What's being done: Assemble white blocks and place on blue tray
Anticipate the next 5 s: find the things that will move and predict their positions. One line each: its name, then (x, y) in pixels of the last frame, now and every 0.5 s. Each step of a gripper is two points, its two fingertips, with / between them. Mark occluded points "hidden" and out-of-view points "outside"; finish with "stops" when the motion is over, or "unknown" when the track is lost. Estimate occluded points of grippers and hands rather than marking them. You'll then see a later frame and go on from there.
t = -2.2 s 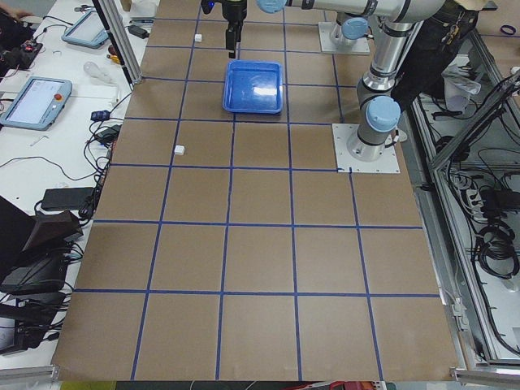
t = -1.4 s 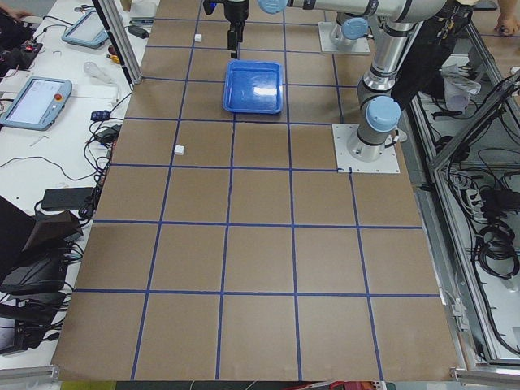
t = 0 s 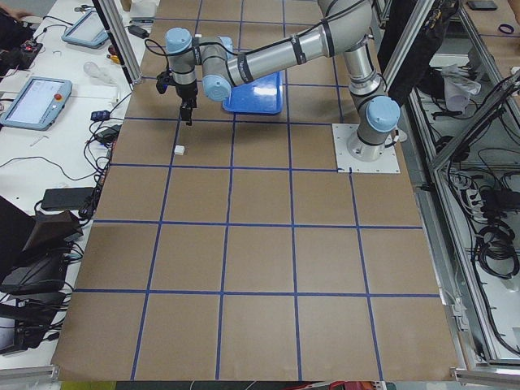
small white block: (180, 150) (180, 150) (180, 150) (180, 150) (182, 146) (191, 130) (200, 114) (214, 99) (235, 85) (249, 78) (252, 84)
robot's left gripper: (190, 125)/(194, 109) (183, 142)/(187, 125) (178, 149)/(182, 133) (175, 155)/(181, 139) (177, 159)/(182, 145) (180, 156)/(182, 149) (187, 135)/(190, 128) (219, 101)/(220, 95) (241, 85)/(242, 80) (249, 80)/(250, 75) (250, 87)/(250, 82)
robot's right gripper: outside outside outside (211, 7)/(195, 4) (205, 25)/(190, 22) (205, 33)/(189, 31) (205, 36)/(188, 34) (204, 35)/(188, 33) (204, 38)/(189, 36) stops

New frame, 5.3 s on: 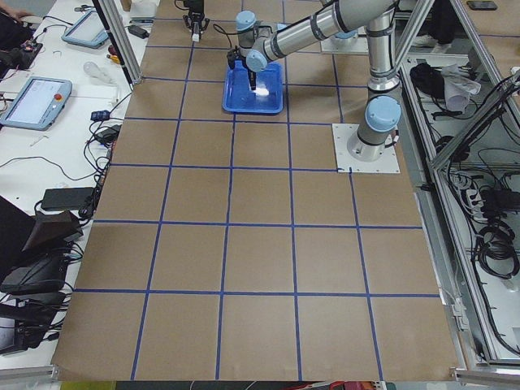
small white block: (196, 37) (205, 36) (214, 35) (219, 34) hidden hidden hidden hidden hidden hidden hidden
robot's right gripper: (199, 39)/(192, 38) (198, 33)/(192, 33) (210, 30)/(203, 29) (228, 37)/(221, 37) (237, 41)/(230, 42) (244, 55)/(237, 55) (251, 67)/(244, 68) (255, 75)/(248, 75) (253, 78)/(246, 78) (253, 79)/(246, 78) (255, 82)/(248, 82)

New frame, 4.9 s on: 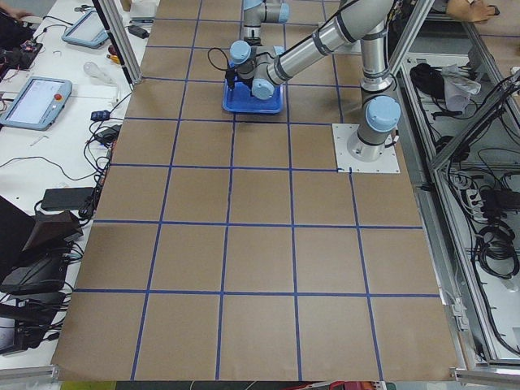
robot's right gripper: (255, 81)/(248, 81) (256, 84)/(249, 84) (257, 85)/(250, 85) (258, 84)/(250, 85) (262, 82)/(245, 82) (263, 82)/(246, 82) (268, 83)/(250, 84) (269, 83)/(252, 84) (271, 80)/(254, 82) (271, 79)/(253, 81) (263, 66)/(244, 67)

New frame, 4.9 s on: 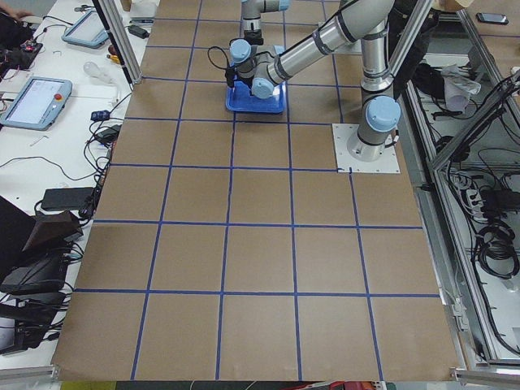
robot's left gripper: (255, 91)/(255, 91) (256, 91)/(256, 91) (259, 92)/(259, 92) (260, 92)/(260, 92) (260, 92)/(260, 91) (253, 89)/(253, 89) (242, 80)/(242, 80) (236, 63)/(236, 63) (241, 54)/(241, 54) (236, 60)/(238, 49) (234, 61)/(237, 45)
robot's right gripper: (264, 71)/(246, 72) (256, 43)/(237, 42) (260, 2)/(241, 1) outside outside outside outside stops

